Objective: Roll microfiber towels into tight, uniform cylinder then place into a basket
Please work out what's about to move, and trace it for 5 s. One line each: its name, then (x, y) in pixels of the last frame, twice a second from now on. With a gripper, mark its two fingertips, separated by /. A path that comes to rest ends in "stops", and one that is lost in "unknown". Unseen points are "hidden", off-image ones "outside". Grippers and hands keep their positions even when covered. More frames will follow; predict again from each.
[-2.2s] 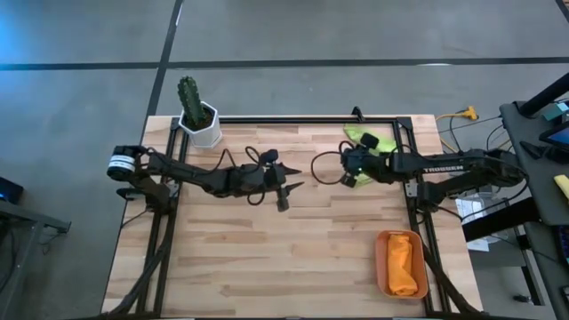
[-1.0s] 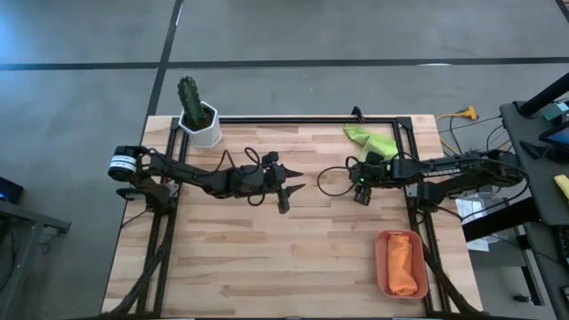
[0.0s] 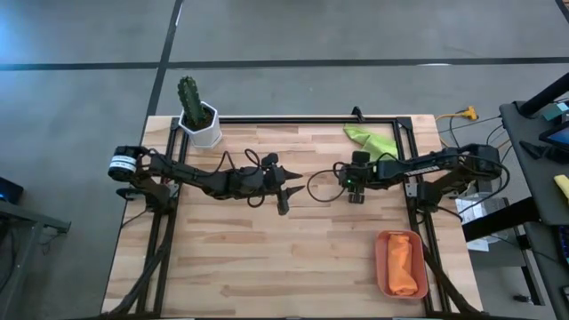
green microfiber towel: (369, 153) (357, 157) (345, 160) (335, 167) (331, 170) stops
robot's right gripper: (349, 181)/(350, 172) (347, 176)/(347, 176) (319, 178)/(319, 177) (307, 179)/(307, 179) (305, 178)/(305, 178) (305, 180)/(305, 179) (303, 181)/(303, 181) (305, 183)/(305, 183) (311, 185)/(311, 185) (305, 179)/(305, 179) (305, 179)/(305, 179)

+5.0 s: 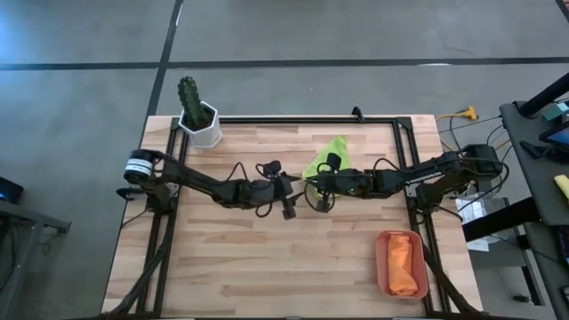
green microfiber towel: (329, 172) (329, 172) (329, 172) (329, 172) (328, 172) (321, 177) stops
robot's left gripper: (301, 177)/(305, 188) (303, 175)/(307, 185) (305, 177)/(307, 182) (305, 179)/(305, 179) (302, 179)/(302, 179) (290, 190)/(290, 190) (285, 191)/(285, 191) stops
robot's right gripper: (305, 179)/(305, 179) (306, 180)/(306, 179) (306, 180)/(306, 180) (307, 181)/(307, 181) (308, 193)/(308, 186) (312, 198)/(312, 184) (329, 202)/(326, 190) (338, 198)/(336, 188) (337, 199)/(335, 195) stops

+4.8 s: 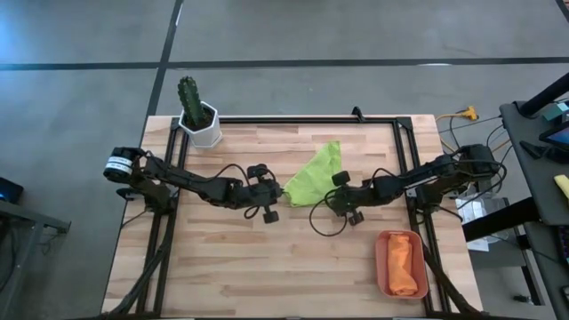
green microfiber towel: (318, 180) (318, 179) (317, 176) (317, 173) (322, 185) (316, 214) (313, 231) (312, 242) (311, 245) (308, 239) (303, 204)
robot's left gripper: (284, 189)/(284, 189) (284, 189)/(284, 189) (283, 190)/(283, 190) (283, 191)/(283, 191) (277, 195)/(277, 195) (281, 230)/(281, 230) (275, 281)/(275, 281) (273, 247)/(273, 247) (273, 241)/(273, 241) (267, 245)/(267, 245) (256, 189)/(256, 189)
robot's right gripper: (335, 201)/(333, 197) (336, 199)/(335, 197) (334, 180)/(334, 180) (337, 163)/(337, 163) (342, 176)/(342, 176) (341, 189)/(341, 189) (360, 241)/(360, 241) (351, 234)/(351, 234) (352, 232)/(352, 232) (344, 219)/(344, 219) (327, 156)/(327, 156)

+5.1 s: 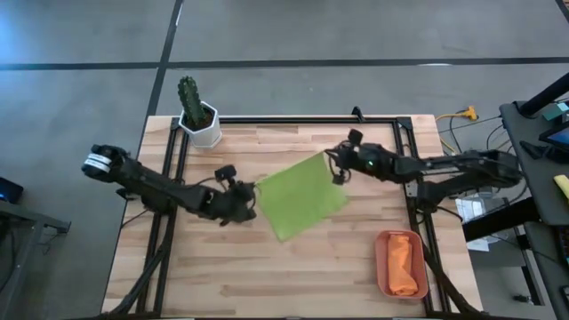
robot's left gripper: (255, 183)/(255, 183) (268, 200)/(268, 200) (273, 216)/(273, 216) (277, 221)/(277, 221) (277, 225)/(277, 225) (278, 226)/(278, 226) (278, 225)/(278, 226) (278, 222)/(278, 232) (276, 231)/(274, 242) stops
robot's right gripper: (325, 151)/(325, 151) (327, 156)/(327, 156) (335, 170)/(335, 170) (339, 177)/(339, 177) (341, 177)/(341, 177) (338, 191)/(337, 187) (337, 195)/(334, 190) stops

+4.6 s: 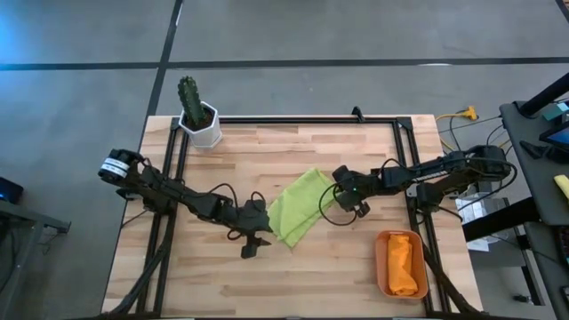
green microfiber towel: (303, 206) (303, 206) (303, 206) (303, 206) (303, 206) (303, 207) (303, 208) (303, 210) (302, 210) (300, 213) (295, 217)
robot's right gripper: (337, 197)/(334, 193) (336, 200)/(333, 195) (335, 198)/(333, 194) (336, 197)/(334, 194) (335, 197)/(333, 195) (336, 196)/(335, 195) (335, 209)/(333, 206) (322, 228)/(321, 225) (337, 199)/(336, 197) (333, 213)/(332, 210) (316, 233)/(316, 230)

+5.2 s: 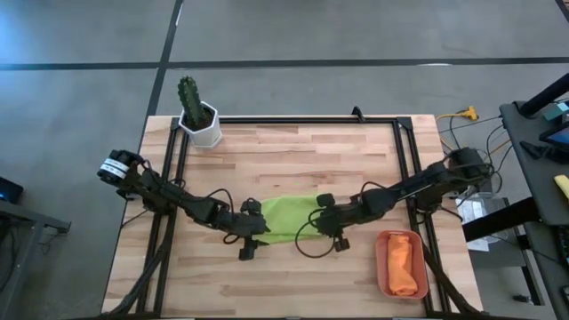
robot's right gripper: (317, 231)/(316, 227) (320, 238)/(316, 229) (318, 235)/(316, 231) (318, 237)/(316, 233) (317, 234)/(315, 230) (318, 237)/(317, 234) (319, 240)/(317, 235) (319, 240)/(317, 234) (321, 241)/(320, 239) stops

